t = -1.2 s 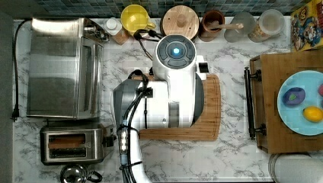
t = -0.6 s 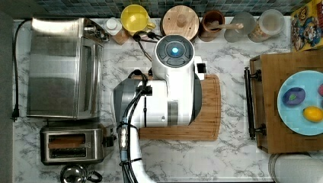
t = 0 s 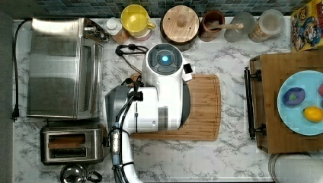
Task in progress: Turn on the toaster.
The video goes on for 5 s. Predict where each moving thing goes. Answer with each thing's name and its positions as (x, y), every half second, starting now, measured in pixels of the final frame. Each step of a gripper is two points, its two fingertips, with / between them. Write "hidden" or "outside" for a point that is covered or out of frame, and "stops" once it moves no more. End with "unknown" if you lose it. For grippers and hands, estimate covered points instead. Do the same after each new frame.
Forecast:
gripper: (159, 97)/(155, 95) (139, 110)/(134, 108) (125, 133)/(120, 132) (119, 137)/(114, 137) (119, 145)/(115, 145) (116, 144)/(111, 144) (113, 144)/(109, 145) (113, 146)/(109, 147) (116, 144)/(112, 145) (116, 142)/(112, 142) (116, 141)/(112, 141)

